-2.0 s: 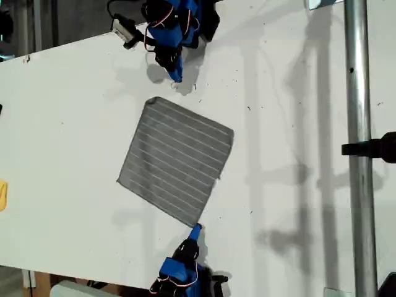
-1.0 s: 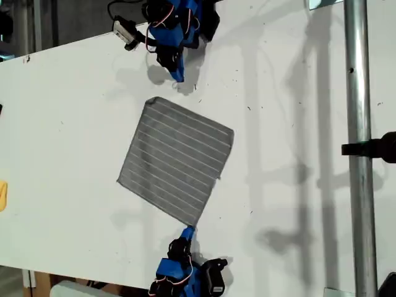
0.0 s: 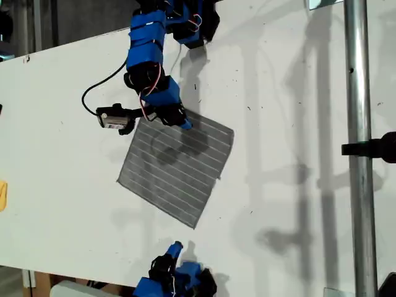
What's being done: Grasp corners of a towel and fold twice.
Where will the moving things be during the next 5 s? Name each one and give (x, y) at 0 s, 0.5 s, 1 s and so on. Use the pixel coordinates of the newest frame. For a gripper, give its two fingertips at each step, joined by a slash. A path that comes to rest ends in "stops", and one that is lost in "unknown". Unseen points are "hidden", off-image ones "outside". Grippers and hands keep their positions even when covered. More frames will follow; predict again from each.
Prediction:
robot's left gripper: (178, 243)/(178, 243) (170, 226)/(170, 226) (170, 226)/(178, 220) (169, 225)/(178, 220) (168, 226)/(176, 220) (167, 227)/(176, 221) (167, 227)/(175, 221) (168, 228)/(176, 222) (168, 226)/(176, 219) (177, 222)/(190, 211) (184, 218)/(196, 208)
robot's right gripper: (187, 128)/(187, 128) (194, 132)/(194, 131) (195, 130)/(181, 116) (199, 129)/(185, 111) (214, 126)/(204, 105) (216, 127)/(209, 106) (218, 131)/(212, 111) (219, 132)/(217, 125) (219, 134)/(219, 134) stops

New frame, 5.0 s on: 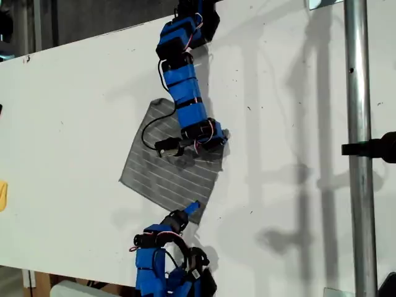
grey striped towel: (175, 160) (175, 159) (174, 160) (180, 165) (186, 168) (174, 164) (161, 159) (151, 157) (158, 157) stops
robot's left gripper: (184, 218)/(196, 208) (189, 220)/(197, 211) (188, 217)/(188, 216) (187, 225)/(188, 225) (195, 216)/(195, 216) (162, 201)/(162, 201) (139, 189)/(139, 189) (130, 191)/(131, 191) (150, 199)/(151, 199) (153, 201)/(153, 200) (153, 208)/(156, 199)
robot's right gripper: (221, 134)/(221, 133) (221, 133)/(221, 132) (220, 131)/(220, 131) (231, 140)/(231, 140) (227, 139)/(227, 139) (186, 123)/(186, 122) (150, 118)/(150, 117) (145, 117)/(145, 117) (164, 116)/(164, 116) (171, 118)/(171, 117) (170, 108)/(165, 90)

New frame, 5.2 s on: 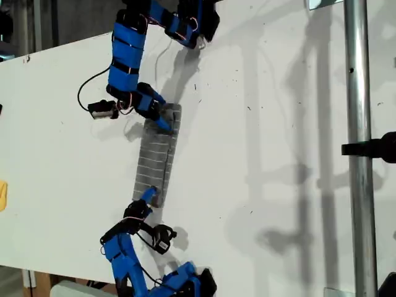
grey striped towel: (158, 155) (158, 155) (158, 155) (158, 155) (158, 155) (159, 153) (166, 143) (173, 132) (177, 141) (177, 173) (180, 177)
robot's left gripper: (149, 209)/(156, 192) (142, 215)/(147, 201) (156, 229)/(157, 225) (169, 224)/(169, 223) (172, 225)/(172, 224) stops
robot's right gripper: (163, 105)/(158, 84) (146, 83)/(148, 63) (168, 72)/(173, 62) (172, 73)/(181, 52) (169, 102)/(175, 76) (169, 105)/(172, 85) (166, 111)/(166, 110) (178, 74)/(178, 74) (175, 128)/(175, 128) (143, 172)/(137, 160) (142, 142)/(140, 137)

